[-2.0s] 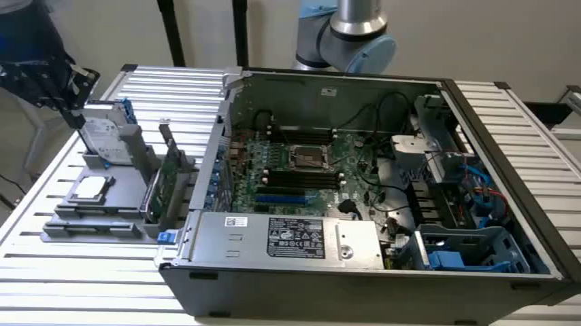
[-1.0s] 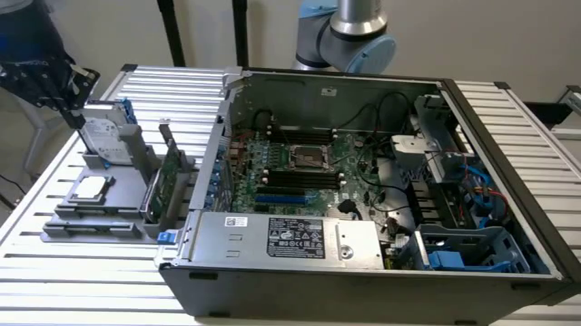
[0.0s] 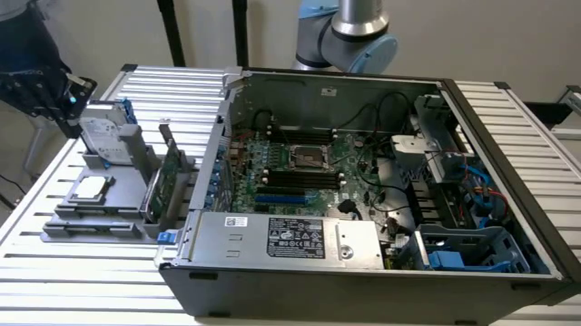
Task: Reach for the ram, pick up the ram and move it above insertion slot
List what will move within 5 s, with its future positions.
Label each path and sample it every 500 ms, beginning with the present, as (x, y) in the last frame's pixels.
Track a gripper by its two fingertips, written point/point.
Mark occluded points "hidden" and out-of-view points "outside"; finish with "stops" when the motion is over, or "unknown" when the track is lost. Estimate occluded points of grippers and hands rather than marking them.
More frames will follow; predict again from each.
gripper: (76, 135)/(76, 135) (74, 143)/(74, 143) (72, 153)/(72, 153) (71, 164)/(70, 164) (69, 168)/(69, 168) stops

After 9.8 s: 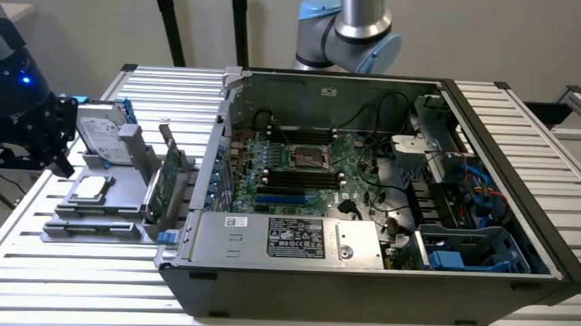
gripper: (66, 175)/(66, 175) (67, 176)/(66, 176) (67, 177)/(67, 177) (67, 177)/(67, 177) (66, 177)/(66, 178) (69, 172)/(63, 183) (71, 174)/(64, 188) (73, 179)/(66, 193) (74, 183)/(68, 198) (76, 188)/(69, 202) (77, 192)/(71, 207)

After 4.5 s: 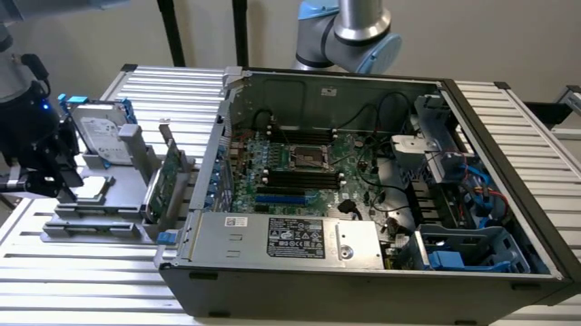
gripper: (76, 188)/(69, 202) (77, 192)/(71, 207) (80, 196)/(73, 211) (82, 200)/(75, 215) (85, 204)/(77, 219) (87, 208)/(80, 223) (89, 212)/(82, 227) (91, 215)/(84, 230) (92, 217)/(85, 232) stops

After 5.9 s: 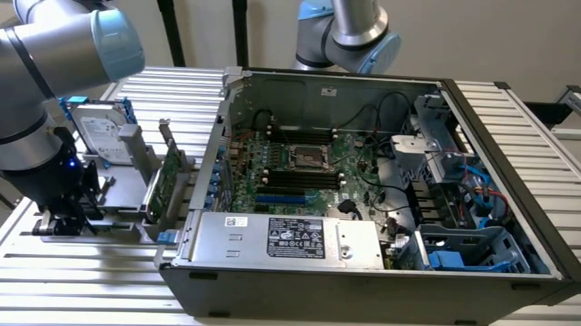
green RAM stick: (91, 227) (91, 227) (91, 227) (91, 227) (91, 227) (91, 227) (91, 227) (90, 225) (87, 220) (84, 216) (81, 208)
gripper: (96, 222)/(89, 236) (96, 223)/(90, 237) (94, 228)/(93, 231) (94, 229)/(93, 231) (94, 229)/(93, 231) (94, 229)/(93, 231) (94, 229)/(93, 231) (93, 228)/(92, 230) (89, 224)/(88, 226) (84, 216)/(83, 218) (82, 208)/(81, 210)

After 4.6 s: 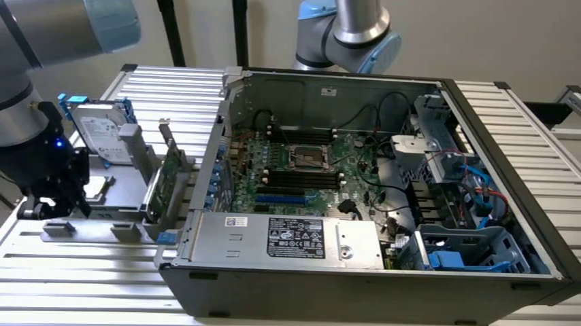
green RAM stick: (83, 215) (81, 206) (82, 197) (86, 187) (91, 175) (98, 165) (110, 157) (122, 150) (134, 142) (146, 134) (166, 132)
gripper: (83, 214)/(82, 217) (82, 206)/(81, 208) (85, 197)/(83, 199) (88, 187)/(87, 190) (94, 177)/(93, 179) (103, 166)/(101, 168) (111, 153)/(110, 156) (118, 140)/(117, 142) (132, 134)/(131, 136) (151, 133)/(150, 135) (171, 131)/(171, 133)

